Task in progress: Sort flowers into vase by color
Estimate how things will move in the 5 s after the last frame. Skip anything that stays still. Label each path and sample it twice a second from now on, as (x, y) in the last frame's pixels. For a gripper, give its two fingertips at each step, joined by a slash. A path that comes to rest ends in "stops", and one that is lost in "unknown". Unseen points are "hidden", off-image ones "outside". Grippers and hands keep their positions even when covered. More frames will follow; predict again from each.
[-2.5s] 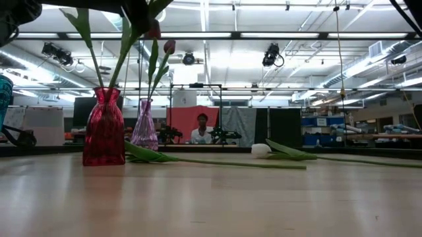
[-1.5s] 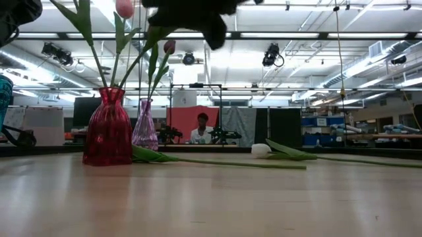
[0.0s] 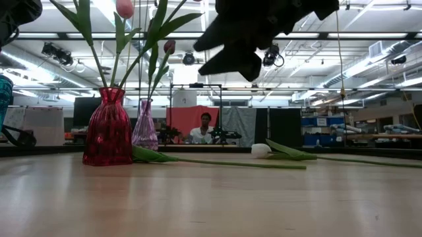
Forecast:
white tulip: (311, 155) (311, 155) (311, 155) (311, 155) (311, 155) (311, 155) (311, 155) (311, 155) (310, 155) (309, 155) (281, 111)
robot's left gripper: outside outside outside (10, 20)/outside (21, 21)/outside (24, 22)/outside (23, 21)/outside (5, 19)/outside outside outside outside
robot's right gripper: (196, 51)/(201, 74) (207, 73)/(211, 92) (231, 76)/(235, 93) (247, 104)/(253, 112) (247, 111)/(252, 115) (246, 117)/(252, 120) (245, 120)/(252, 123) (308, 133)/(314, 133) (335, 162)/(338, 157) (335, 163)/(337, 162) (324, 144)/(325, 144)

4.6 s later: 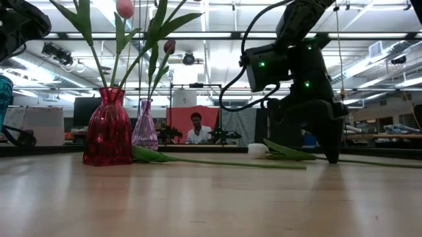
white tulip: (309, 155) (274, 101) (239, 47) hidden hidden hidden hidden hidden (15, 28) (19, 28) (22, 28)
teal glass vase: (1, 104) (1, 104) (1, 104) (1, 104) (1, 104) (1, 104) (1, 104) (4, 112) (13, 120) stops
robot's left gripper: outside outside outside outside outside (2, 18)/outside (4, 18)/outside (3, 18)/outside (2, 18)/outside outside outside
robot's right gripper: (336, 163)/(336, 163) (311, 132)/(311, 132) (255, 53)/(255, 53) outside outside outside outside outside outside/(63, 10) (133, 36)/(138, 50) (166, 65)/(169, 75)

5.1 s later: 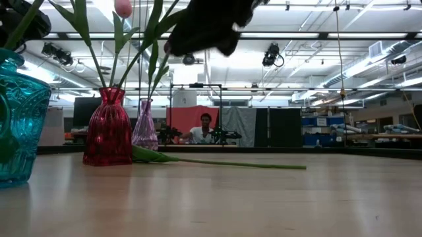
dark red tulip: (183, 159) (183, 159) (183, 159) (182, 159) (183, 155) (197, 140) (188, 107) (198, 85) (200, 68) (185, 48) (171, 27)
pink tulip: (147, 41) (147, 41) (144, 39) (133, 36) (135, 36) (141, 38) stops
robot's left gripper: outside outside (11, 19)/outside (12, 19)/outside (9, 18)/outside (9, 18)/outside outside outside outside (14, 17)/outside (29, 22)/outside
robot's right gripper: (170, 48)/(173, 58) (226, 79)/(228, 86) (196, 138)/(201, 140) (171, 153)/(178, 154) (197, 165)/(200, 164) (216, 159)/(217, 159) (200, 105)/(200, 105) (211, 89)/(211, 89) (225, 70)/(225, 70) (199, 24)/(199, 24) (168, 35)/(168, 35)

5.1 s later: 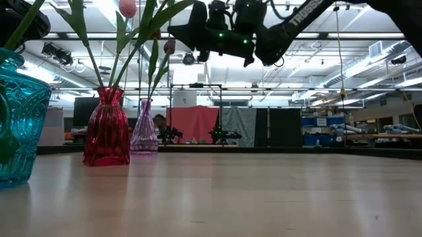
dark red tulip: (168, 23) (168, 23) (183, 34) (190, 43) (173, 50) (156, 47) (150, 38) (152, 40) (153, 43) (153, 39) (150, 41)
robot's left gripper: (29, 22)/outside (29, 22)/outside (55, 33)/(40, 18) (64, 39)/(54, 23) (64, 39)/(54, 22) (64, 39)/(54, 23) (64, 40)/(54, 22) (63, 40)/(51, 22) stops
robot's right gripper: (168, 30)/(168, 30) (169, 33)/(169, 33) (179, 40)/(180, 40) (186, 55)/(186, 55) (171, 59)/(172, 59) (155, 52)/(155, 52) (147, 43)/(147, 44) (149, 46)/(149, 46) stops

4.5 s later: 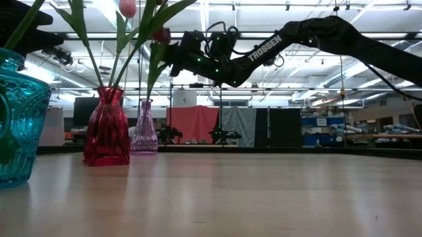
dark red tulip: (153, 39) (150, 41) (144, 51) (142, 60) (139, 73) stops
robot's left gripper: (63, 38)/(51, 19) (63, 38)/(51, 19) (62, 38)/(51, 19) (62, 37)/(49, 17) (62, 37)/(50, 17) (68, 26)/(59, 9) (72, 40)/(62, 26) (74, 42)/(65, 30) (61, 15)/(46, 3) outside outside
robot's right gripper: (152, 43)/(152, 43) (151, 46)/(151, 46) (148, 60)/(148, 60) (154, 71)/(153, 73) (166, 68)/(164, 71) (189, 78)/(190, 82) (218, 76)/(219, 79) (246, 45)/(247, 50) (258, 9)/(256, 18) (286, 27)/(285, 35) (288, 20)/(286, 29)

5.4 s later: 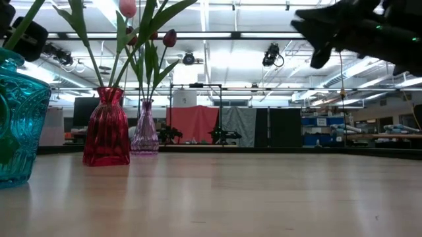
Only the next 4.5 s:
robot's right gripper: (291, 17)/(287, 26) (316, 11)/(311, 20) outside/(337, 1) (343, 1)/(334, 12) (340, 4)/(331, 15) (344, 0)/(334, 12) stops

